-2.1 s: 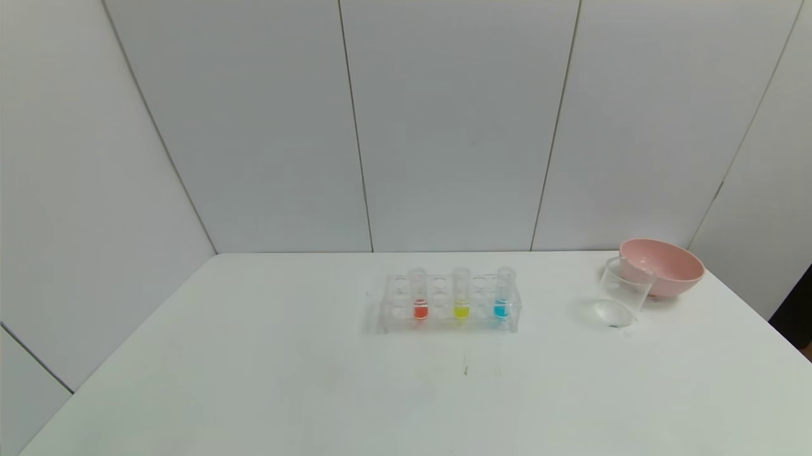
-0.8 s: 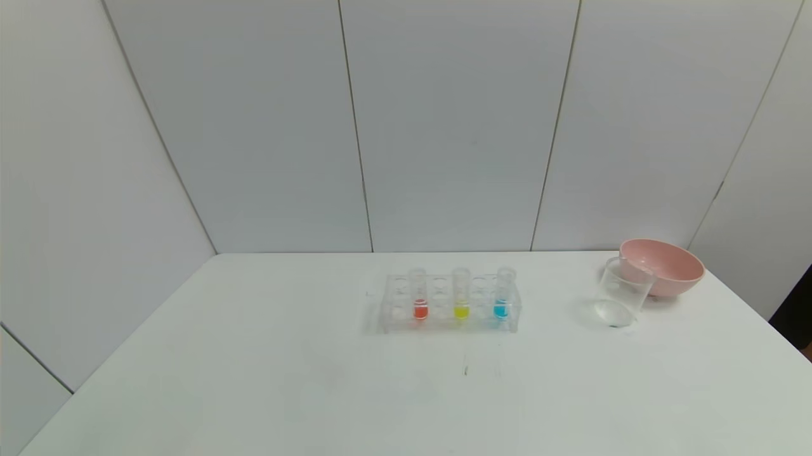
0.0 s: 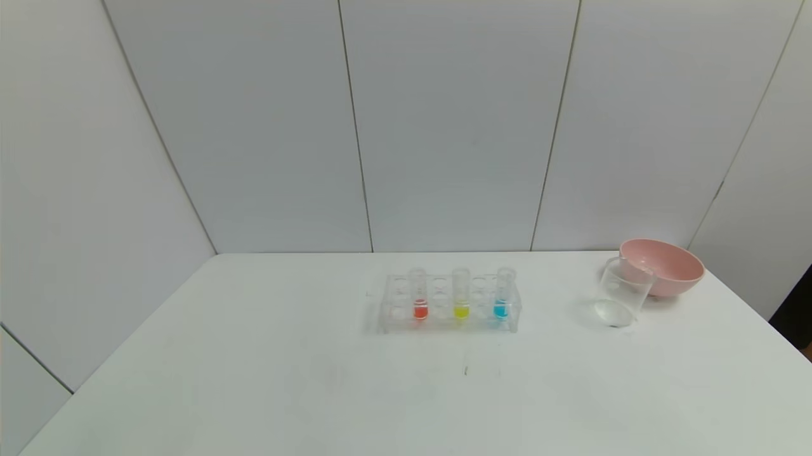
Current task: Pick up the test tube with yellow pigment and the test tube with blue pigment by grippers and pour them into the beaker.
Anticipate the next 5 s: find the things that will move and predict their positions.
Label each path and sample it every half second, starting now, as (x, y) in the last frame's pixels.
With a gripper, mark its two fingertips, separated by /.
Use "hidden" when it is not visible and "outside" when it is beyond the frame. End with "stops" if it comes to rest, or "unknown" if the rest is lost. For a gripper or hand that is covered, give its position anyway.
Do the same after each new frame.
robot's right gripper: outside (784, 357)/outside (665, 295)/(742, 291) (530, 304)/(607, 300) (446, 319)/(519, 311) (427, 316)/(495, 310) (427, 301)/(489, 296) (429, 283)/(486, 278) (430, 282)/(484, 278) (438, 279)/(479, 277) (453, 277)/(468, 276)

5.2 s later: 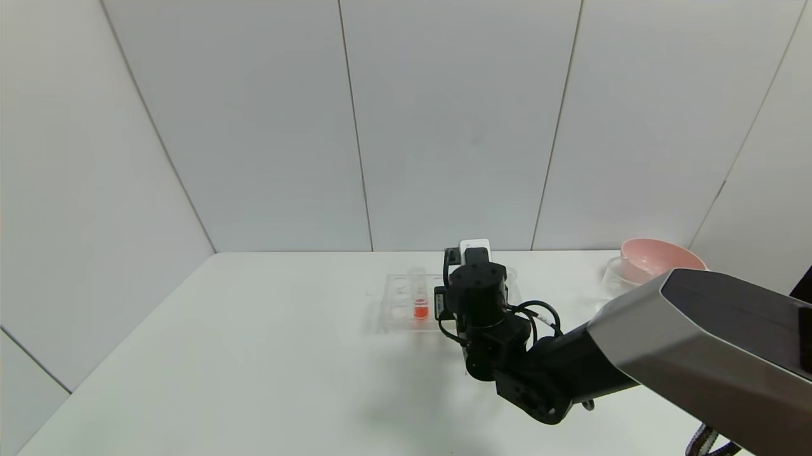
test tube with yellow pigment: hidden hidden hidden hidden (543, 260) (674, 257) (726, 241) (723, 232) (716, 232) (711, 234) (706, 235)
robot's right gripper: (454, 277)/(468, 276) (455, 260)/(470, 259) (453, 231)/(470, 229) (455, 228)/(471, 225) (521, 244)/(535, 237) (670, 240)/(678, 230) (718, 230)/(727, 220) (704, 221)/(712, 211) (694, 223)/(700, 212) (681, 223)/(687, 212) (676, 232)/(681, 220)

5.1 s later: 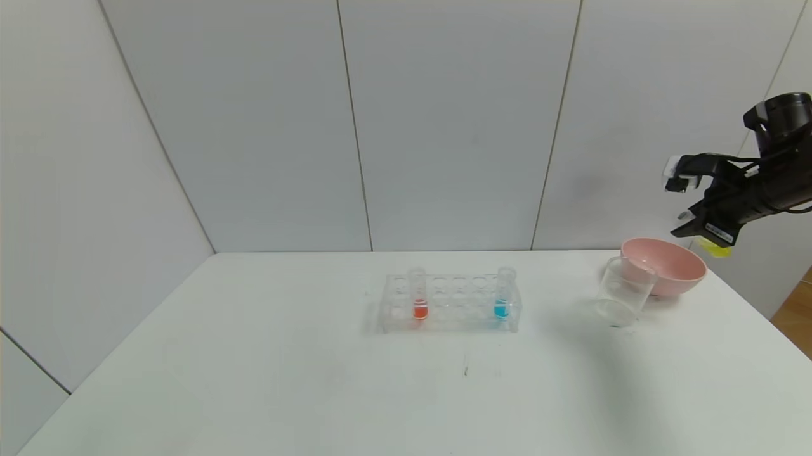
test tube with yellow pigment: (705, 236) (706, 241) (707, 244) (708, 239) (693, 240) (682, 249) (683, 251) (687, 250) stops
robot's right gripper: (674, 232)/(679, 221) (671, 242)/(675, 230) (677, 251)/(679, 237) (679, 242)/(680, 228) (666, 246)/(666, 232) (652, 257)/(652, 243) (657, 259)/(656, 245) (664, 258)/(662, 244) stops

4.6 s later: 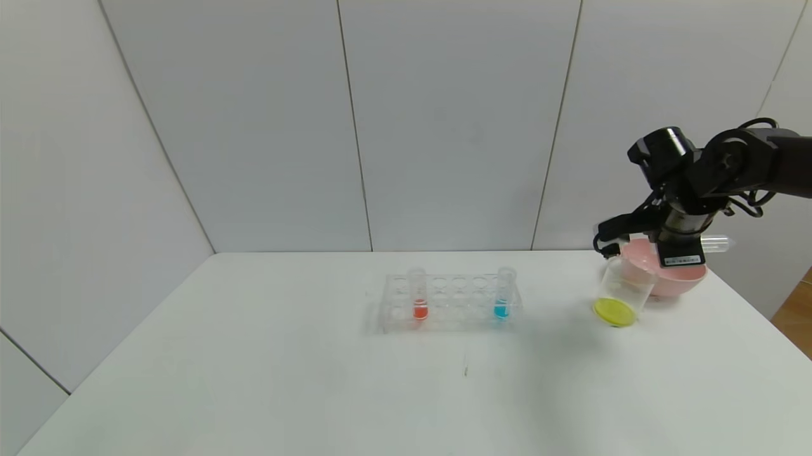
test tube with yellow pigment: (686, 247) (685, 241) (652, 205) (660, 198) (669, 190) (679, 221) (677, 240) (668, 253) (661, 262) (661, 262) hidden
robot's right gripper: (665, 256)/(662, 242) (661, 252)/(658, 238) (626, 206)/(633, 195) (630, 140)/(642, 137) (662, 173)/(675, 171) (681, 200)/(694, 199) (666, 221)/(679, 221) (651, 219)/(663, 219) (634, 221)/(663, 219) (618, 199)/(658, 199) (575, 207)/(623, 208)

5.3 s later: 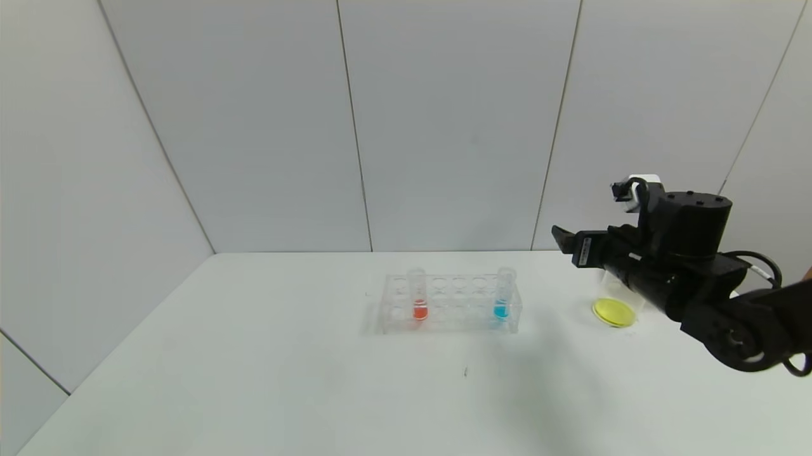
test tube with blue pigment: (504, 295) (504, 295) (504, 295) (504, 295) (504, 295) (504, 295) (504, 295) (504, 295) (504, 295) (506, 291) (514, 270)
robot's right gripper: (557, 229)/(610, 229) (521, 288)/(586, 286) (500, 315)/(565, 312) (486, 320)/(547, 317) (479, 298)/(536, 294) (473, 285)/(527, 283) (475, 283)/(528, 280) (480, 283)/(525, 281) (498, 281)/(512, 280) (501, 278)/(515, 277) (506, 255)/(521, 254)

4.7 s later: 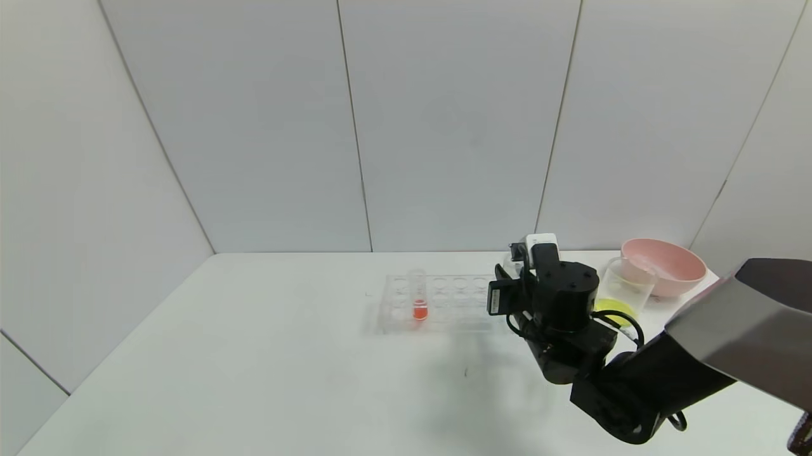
test tube with blue pigment: (509, 282) (519, 259) (531, 249) (580, 244) (652, 242) (705, 237) (721, 233) (709, 239) (701, 246) (694, 249) (685, 251)
robot's right gripper: (503, 268)/(517, 267) (507, 243)/(523, 243) (510, 238)/(526, 237) (558, 229)/(572, 226) (665, 226)/(674, 222) (721, 217)/(729, 211) (708, 224)/(714, 216) (690, 231)/(695, 222) (674, 242)/(678, 232) (667, 250)/(670, 239) (663, 252)/(667, 241)

